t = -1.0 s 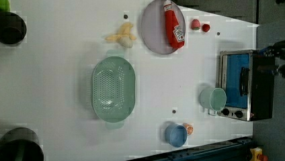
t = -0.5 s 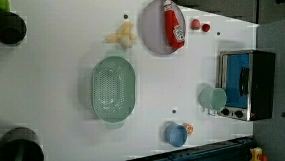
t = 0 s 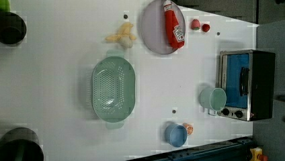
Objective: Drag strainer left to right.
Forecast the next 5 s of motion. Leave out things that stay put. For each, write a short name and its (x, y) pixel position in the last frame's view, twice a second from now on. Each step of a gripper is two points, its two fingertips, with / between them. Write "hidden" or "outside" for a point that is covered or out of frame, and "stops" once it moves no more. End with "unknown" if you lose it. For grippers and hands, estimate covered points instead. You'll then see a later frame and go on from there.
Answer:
green oval strainer: (113, 89) (113, 89) (113, 89) (113, 89) (118, 87) (121, 85) (125, 86) (138, 87) (154, 86) (170, 86) (185, 83)
black robot gripper: (275, 97)/(282, 119) (173, 88)/(187, 109) (134, 85)/(144, 109) (110, 87)/(116, 109) (120, 79)/(124, 99) (123, 75)/(125, 95) (127, 78)/(129, 98) (141, 78)/(142, 98) (155, 77)/(156, 96) (171, 78)/(172, 96) (186, 75)/(186, 93)

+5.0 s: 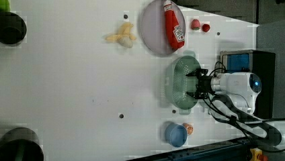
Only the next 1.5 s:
green oval strainer: (184, 83) (193, 83) stops
black robot gripper: (185, 75)/(186, 93) (194, 76)/(195, 93) (194, 78)/(198, 96) (225, 75)/(230, 95)

